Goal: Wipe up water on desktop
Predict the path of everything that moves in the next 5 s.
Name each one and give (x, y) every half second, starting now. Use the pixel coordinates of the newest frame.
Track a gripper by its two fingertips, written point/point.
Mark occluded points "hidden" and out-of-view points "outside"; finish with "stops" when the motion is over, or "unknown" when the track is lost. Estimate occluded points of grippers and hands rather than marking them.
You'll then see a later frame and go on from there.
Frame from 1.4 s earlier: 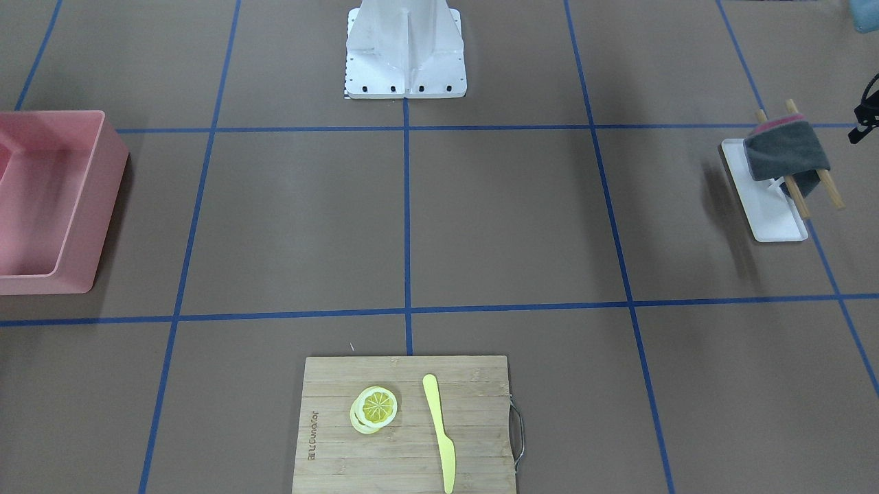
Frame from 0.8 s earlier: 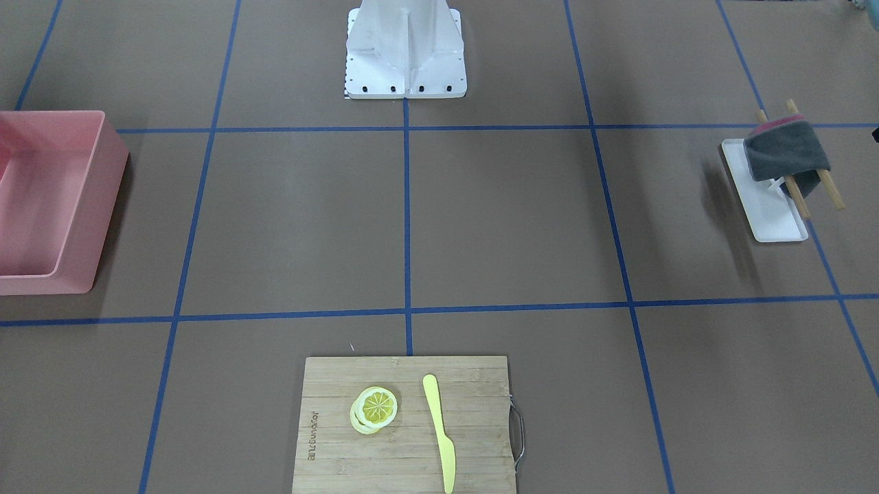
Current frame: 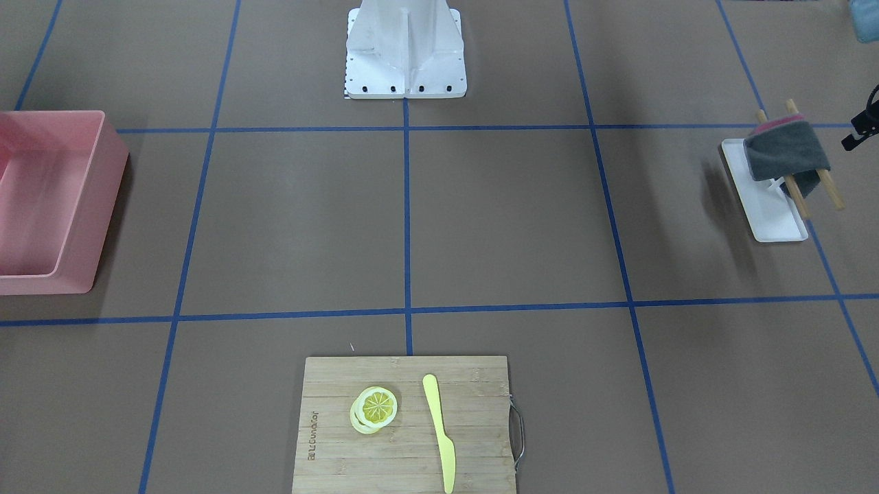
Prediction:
grey and pink cloth: (787, 150) (787, 150) (787, 150) (787, 150) (787, 150) (786, 150) (784, 150) (782, 146) (773, 144) (727, 149) (599, 172)
robot's left gripper: outside/(846, 147) (868, 154)/(825, 151) (845, 153)/(807, 151) (834, 152)/(800, 150) (828, 152)/(799, 151) (815, 153)/(805, 153) (815, 153)/(806, 153) (813, 150)/(811, 150) (797, 140)/(795, 140) (754, 140)/(752, 140) (606, 159)/(604, 160)
robot's right gripper: outside outside outside outside outside outside outside outside outside (82, 229)/(24, 240) (242, 210)/(190, 219)

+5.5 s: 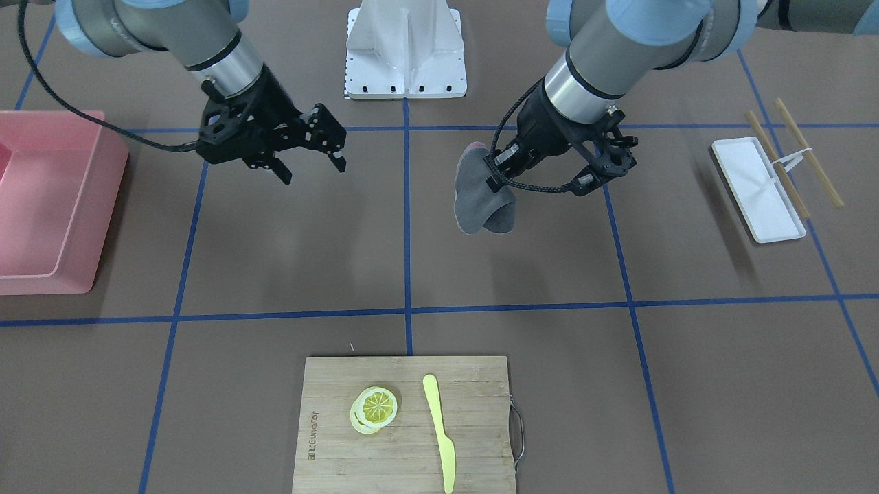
grey and pink cloth: (482, 193) (451, 195) (420, 195) (406, 175) (393, 156) (393, 154) (388, 155) (351, 169) (313, 174) (272, 178) (253, 175)
robot's left gripper: (496, 184)/(494, 185) (455, 200)/(453, 202) (434, 189)/(432, 191) (414, 162)/(412, 164) (406, 148)/(405, 149) (412, 146)/(404, 152) (476, 149)/(449, 170) (534, 152)/(508, 173) (570, 159)/(545, 176) (650, 182)/(618, 188) (763, 191)/(724, 187)
robot's right gripper: (343, 169)/(294, 180) (405, 134)/(355, 153) (416, 127)/(365, 153) (415, 130)/(365, 157) (410, 136)/(380, 152) (398, 138)/(396, 139) (387, 137)/(384, 138) (348, 162)/(346, 162) (319, 157)/(316, 157) (263, 161)/(261, 161) (225, 160)/(223, 160)

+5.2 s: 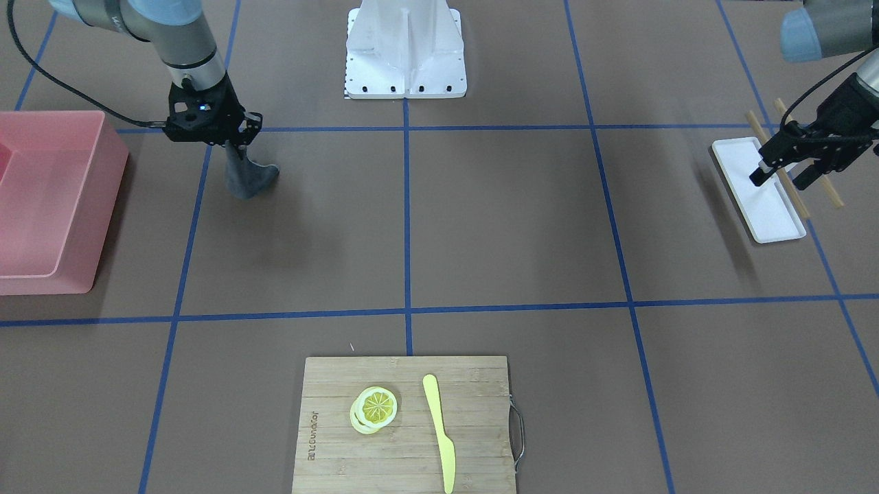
grey and pink cloth: (249, 173) (339, 165) (340, 171) (294, 182) (260, 186) (244, 184) (233, 180) (221, 177) hidden hidden hidden
robot's left gripper: (795, 187)/(754, 183) (844, 179)/(799, 173) outside/(830, 170) outside/(836, 168) stops
robot's right gripper: (247, 156)/(245, 156) (350, 146)/(347, 146) (362, 153)/(360, 153) (247, 167)/(244, 167) (230, 170)/(227, 170) (352, 157)/(349, 157) (369, 163)/(367, 162) (247, 163)/(245, 163) (103, 143)/(99, 143) outside outside

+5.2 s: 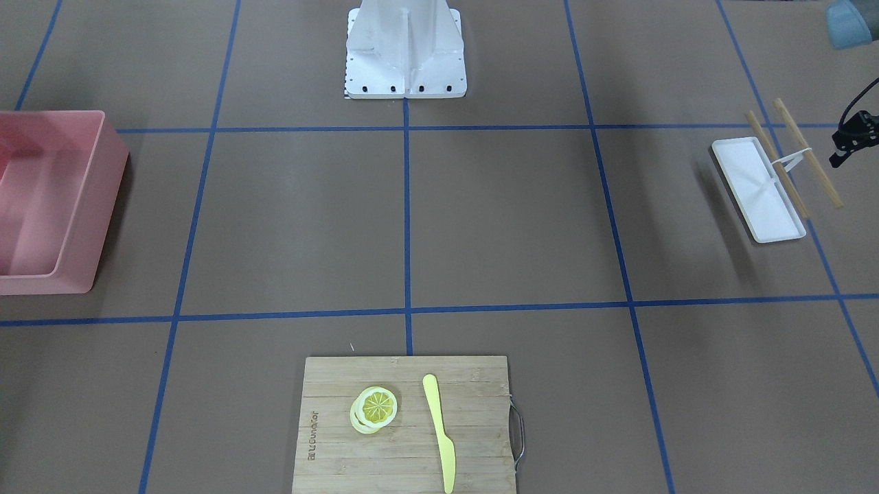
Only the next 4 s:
robot's left gripper: outside/(834, 164) outside/(835, 163) outside/(833, 161) outside/(830, 163) outside/(829, 160) outside/(837, 149) outside/(845, 142) outside/(856, 145) outside/(860, 143)

